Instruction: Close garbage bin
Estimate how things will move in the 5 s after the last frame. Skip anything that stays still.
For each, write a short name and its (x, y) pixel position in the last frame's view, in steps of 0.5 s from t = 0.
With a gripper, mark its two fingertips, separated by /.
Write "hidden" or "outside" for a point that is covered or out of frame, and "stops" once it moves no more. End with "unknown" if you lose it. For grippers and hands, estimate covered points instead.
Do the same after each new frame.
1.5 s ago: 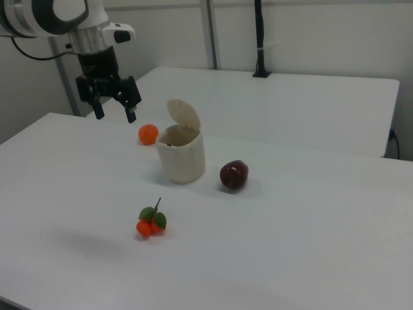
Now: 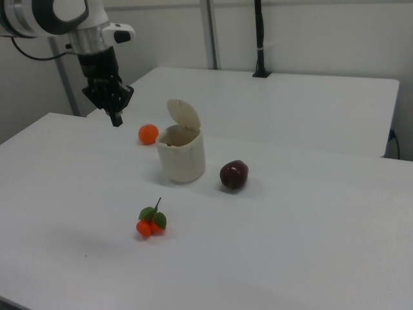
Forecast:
cream garbage bin lid: (184, 115) (184, 115) (184, 115) (184, 115) (184, 115) (183, 116) (183, 122) (182, 131) (181, 132) (180, 134) (179, 136)
black robot gripper: (116, 125)/(119, 125) (136, 115)/(139, 114) (155, 105)/(158, 104) (167, 101)/(170, 100) (173, 101)/(175, 101) (178, 102)/(181, 102) (175, 115)/(178, 114) (169, 131)/(172, 130) (169, 135)/(171, 134) (169, 139)/(171, 139) (167, 142)/(169, 141)

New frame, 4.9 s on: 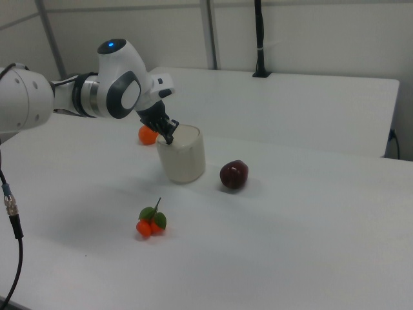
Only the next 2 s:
black robot gripper: (168, 143)/(171, 143) (154, 130)/(157, 129) (119, 125)/(122, 125) (108, 122)/(123, 124) (100, 119)/(127, 122)

